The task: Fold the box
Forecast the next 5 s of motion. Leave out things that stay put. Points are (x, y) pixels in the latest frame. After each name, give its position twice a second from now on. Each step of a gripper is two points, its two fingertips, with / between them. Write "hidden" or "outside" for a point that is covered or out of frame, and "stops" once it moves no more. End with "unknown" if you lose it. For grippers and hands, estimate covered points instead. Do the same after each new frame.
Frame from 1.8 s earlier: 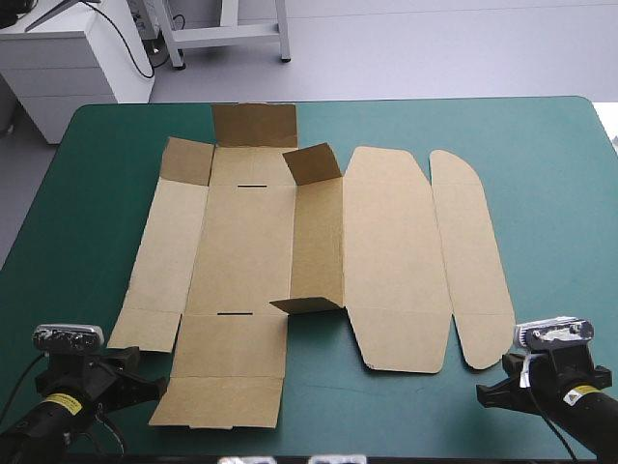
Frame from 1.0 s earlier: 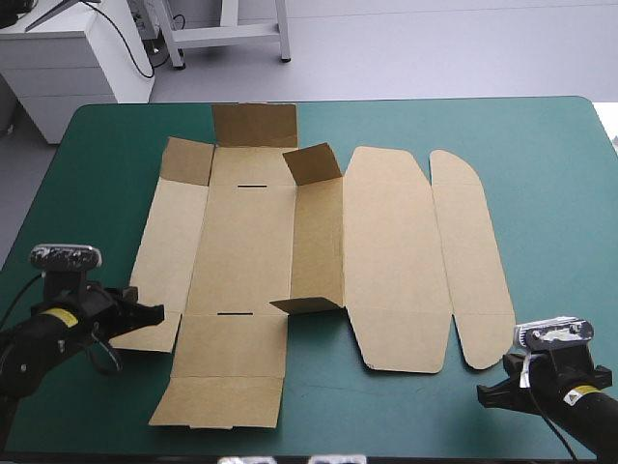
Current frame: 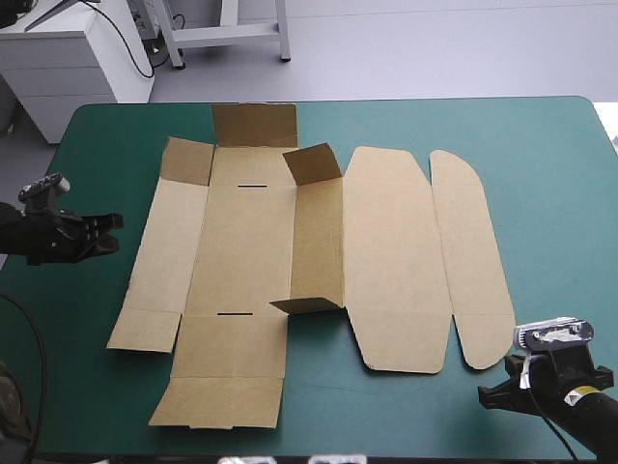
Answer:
brown cardboard box: (309, 264) (309, 264) (309, 264) (310, 264) (308, 260) (316, 260) (337, 277) (351, 294) (369, 299) (388, 305) (397, 307)
left gripper: (116, 242)/(116, 249) (141, 248)/(137, 258) (167, 254)/(157, 266) (181, 260)/(172, 270) (176, 254)/(174, 259) (188, 225)/(185, 230) (226, 207)/(221, 212) (261, 207)/(258, 211) (298, 204)/(298, 207) (335, 201)/(338, 203) (346, 205)/(350, 205)
right gripper: (507, 361)/(515, 359) (507, 360)/(515, 358) (507, 360)/(515, 358) (507, 360)/(515, 358) (507, 360)/(515, 358) (507, 360)/(515, 358) (507, 360)/(515, 358) (507, 359)/(515, 357) (508, 356)/(516, 354) (509, 354)/(516, 352) (525, 325)/(533, 323)

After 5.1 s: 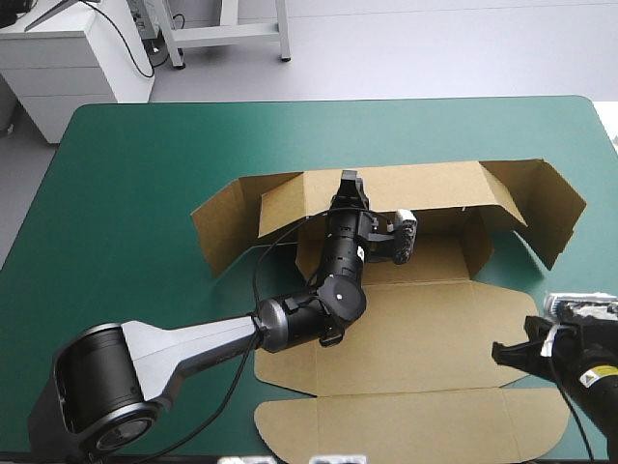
brown cardboard box: (398, 307) (398, 307) (398, 307) (398, 308) (395, 309) (392, 309) (383, 310) stops
left gripper: (347, 205)/(351, 206) (347, 205)/(351, 206) (347, 205)/(351, 206) (347, 205)/(351, 206) (346, 196)/(351, 205) (346, 182)/(353, 203) (345, 181)/(352, 202) (351, 192)/(355, 197) stops
right gripper: (527, 321)/(535, 319) (550, 185)/(558, 184) (530, 152)/(536, 152) (520, 161)/(526, 161) (517, 169)/(524, 170) (519, 175)/(526, 176) (511, 210)/(517, 211) (508, 230)/(514, 231) (503, 243)/(510, 245) (498, 255)/(503, 257) (488, 263)/(493, 265)

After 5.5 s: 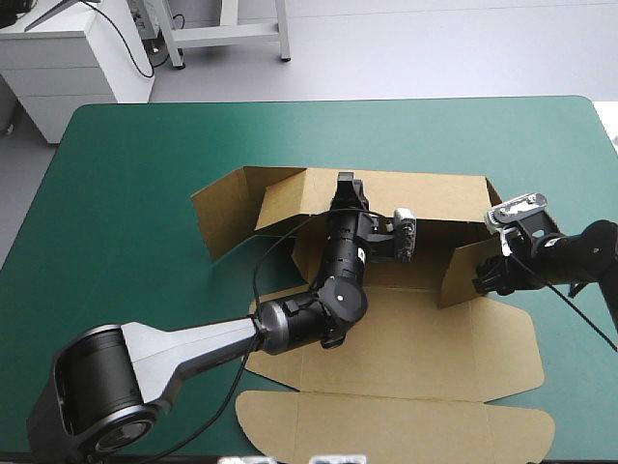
brown cardboard box: (379, 312) (381, 310) (388, 306) (390, 309) (393, 313) (394, 315) (393, 315) (392, 314) (389, 315) (378, 308) (364, 305)
left gripper: (351, 194)/(355, 198) (350, 194)/(355, 198) (350, 195)/(355, 198) (354, 199)/(359, 202) (358, 203)/(363, 206) (363, 204)/(366, 210) (371, 197)/(368, 215) (378, 190)/(369, 219) (275, 152)/(311, 182) (145, 129)/(193, 143) (93, 140)/(121, 147)
right gripper: (479, 270)/(484, 273) (461, 242)/(466, 248) (464, 220)/(470, 228) (466, 223)/(472, 229) (468, 227)/(475, 230) (469, 229)/(476, 231) (469, 230)/(475, 232) (468, 230)/(474, 232) (467, 231)/(473, 233) (469, 222)/(476, 224) (462, 219)/(469, 220)

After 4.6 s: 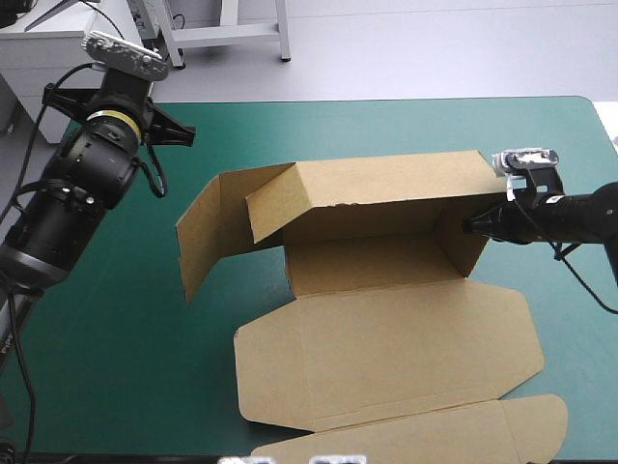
brown cardboard box: (375, 305) (361, 304) (350, 306) (348, 306) (343, 298) (341, 296) (341, 296) (341, 295) (346, 299) (352, 295) (366, 248)
left gripper: (115, 126)/(162, 135) (86, 144)/(108, 151) (74, 159)/(80, 164) (81, 164)/(86, 168) (83, 169)/(88, 173) (85, 173)/(90, 177) (87, 179)/(92, 182) (88, 180)/(92, 184) (97, 181)/(101, 185) (97, 167)/(101, 172) (95, 153)/(97, 159)
right gripper: (470, 219)/(477, 221) (460, 218)/(467, 220) (438, 218)/(445, 220) (420, 207)/(427, 208) (418, 183)/(426, 184) (424, 167)/(444, 169) (419, 180)/(438, 179) (410, 198)/(423, 198) (408, 205)/(416, 205) (416, 198)/(423, 198) (459, 160)/(466, 161)

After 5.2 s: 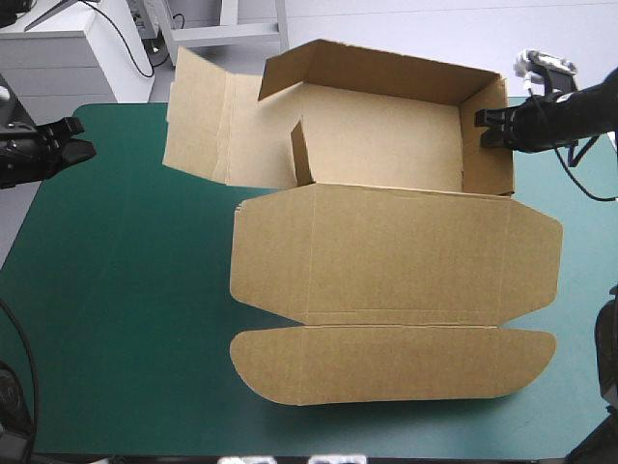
brown cardboard box: (373, 224) (363, 203) (352, 213) (340, 219) (346, 229) (353, 229) (350, 230) (339, 228) (319, 222) (313, 224) (319, 234)
left gripper: (94, 147)/(95, 154) (164, 119)/(164, 126) (195, 112)/(195, 119) (213, 124)/(213, 131) (228, 137)/(228, 145) (228, 136)/(228, 145) (189, 115)/(190, 123) (158, 101)/(159, 109) (172, 115)/(172, 122) (189, 122)/(189, 129) (208, 123)/(208, 130)
right gripper: (481, 141)/(487, 144) (486, 116)/(491, 121) (471, 118)/(476, 123) (438, 122)/(444, 126) (427, 130)/(434, 133) (433, 132)/(439, 134) (432, 133)/(438, 135) (425, 132)/(431, 134) (411, 127)/(418, 130) (402, 128)/(409, 131) (398, 134)/(404, 136)

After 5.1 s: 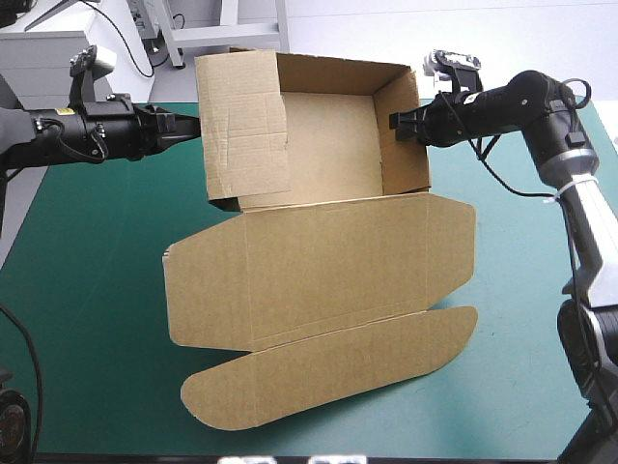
brown cardboard box: (320, 236) (325, 235) (326, 241) (328, 248) (331, 256) (333, 283) (335, 313) (336, 322) stops
left gripper: (211, 124)/(211, 130) (233, 129)/(233, 137) (243, 136)/(243, 145) (241, 152)/(238, 158) (238, 170)/(231, 173) (245, 191)/(238, 193) (254, 212)/(247, 213) (259, 220)/(252, 221) (265, 211)/(258, 211) (272, 197)/(264, 196) (247, 139)/(239, 140)
right gripper: (397, 135)/(404, 137) (399, 134)/(406, 136) (397, 139)/(404, 140) (396, 145)/(403, 147) (395, 151)/(402, 153) (402, 180)/(409, 181) (410, 212)/(418, 212) (412, 225)/(419, 225) (411, 219)/(419, 218) (410, 208)/(419, 206) (415, 182)/(424, 180)

